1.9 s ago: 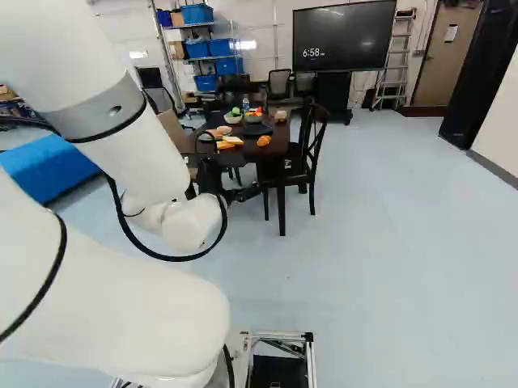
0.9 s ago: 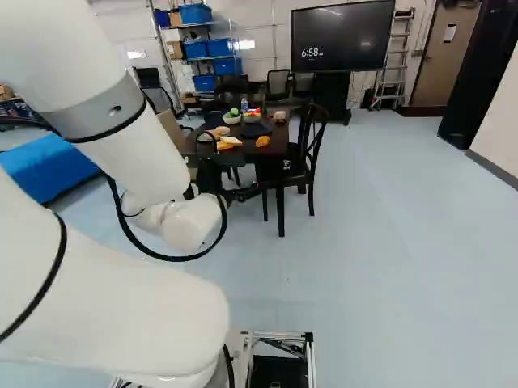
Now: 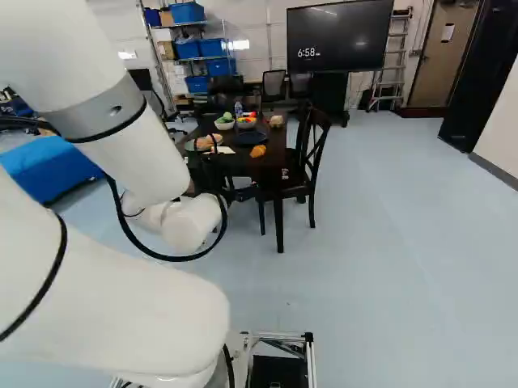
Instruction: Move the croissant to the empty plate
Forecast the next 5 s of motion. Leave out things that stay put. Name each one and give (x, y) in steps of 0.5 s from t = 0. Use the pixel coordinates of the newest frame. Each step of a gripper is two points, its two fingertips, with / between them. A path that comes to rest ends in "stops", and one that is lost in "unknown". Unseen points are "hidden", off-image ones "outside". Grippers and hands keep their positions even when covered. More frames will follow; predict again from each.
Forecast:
croissant: (258, 151) (255, 161) (252, 171) (248, 181) (251, 192) stops
black gripper with orange tips: (202, 184)/(257, 184) (202, 184)/(257, 184) (202, 184)/(257, 184) (202, 184)/(257, 184) (202, 184)/(257, 184) (203, 183)/(257, 183) (207, 178)/(259, 179) (218, 172)/(265, 175) (227, 171)/(271, 176) (231, 175)/(273, 181) (229, 180)/(269, 186)

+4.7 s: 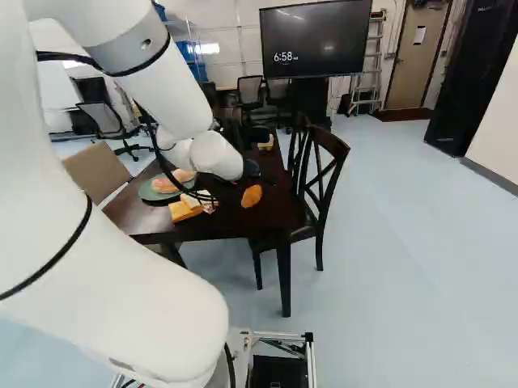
black gripper with orange tips: (231, 177)/(272, 183) (227, 183)/(266, 188) (225, 186)/(263, 189) (224, 187)/(262, 189) (222, 188)/(261, 189) (221, 189)/(261, 188) (224, 193)/(263, 191) (233, 193)/(268, 195) (236, 194)/(270, 197) (240, 195)/(266, 198) (243, 195)/(263, 197)

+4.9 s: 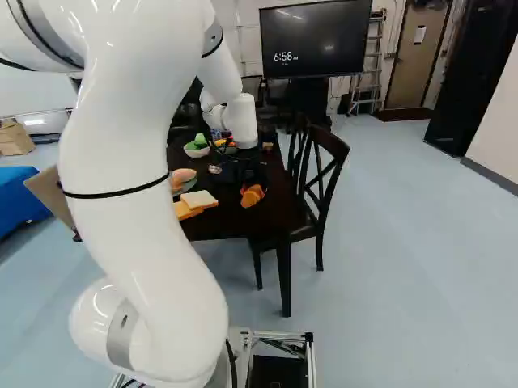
croissant: (252, 196) (252, 196) (250, 194) (244, 187) (238, 176) (234, 167) (233, 163) (234, 163) (236, 164) (236, 166) (237, 168)
black gripper with orange tips: (243, 195)/(263, 197) (244, 195)/(263, 197) (242, 193)/(262, 196) (236, 185)/(255, 187) (230, 175)/(249, 175) (226, 166)/(244, 166) (225, 162)/(242, 162) (227, 162)/(244, 162) (228, 163)/(245, 163) (225, 164)/(248, 163) (223, 165)/(252, 163)

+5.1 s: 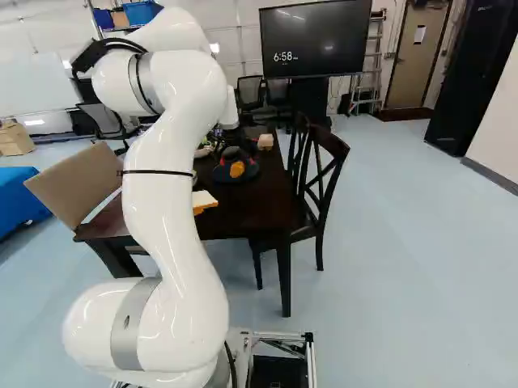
croissant: (237, 169) (237, 169) (237, 169) (237, 169) (237, 169) (237, 169) (238, 167) (241, 162) (243, 158) stops
black gripper with orange tips: (223, 165)/(253, 163) (221, 161)/(252, 160) (220, 157)/(251, 156) (219, 154)/(250, 153) (217, 150)/(248, 149) stops

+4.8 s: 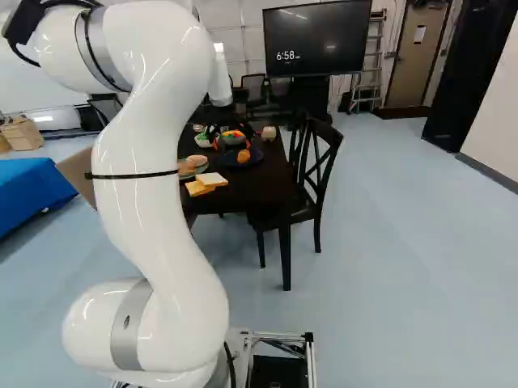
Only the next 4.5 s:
black gripper with orange tips: (216, 149)/(248, 148) (217, 150)/(248, 149) (218, 151)/(250, 150) (219, 154)/(251, 152) (219, 158)/(253, 157) (217, 161)/(255, 162) (214, 165)/(256, 166) (210, 170)/(257, 171) (205, 178)/(256, 179) (202, 183)/(256, 183)

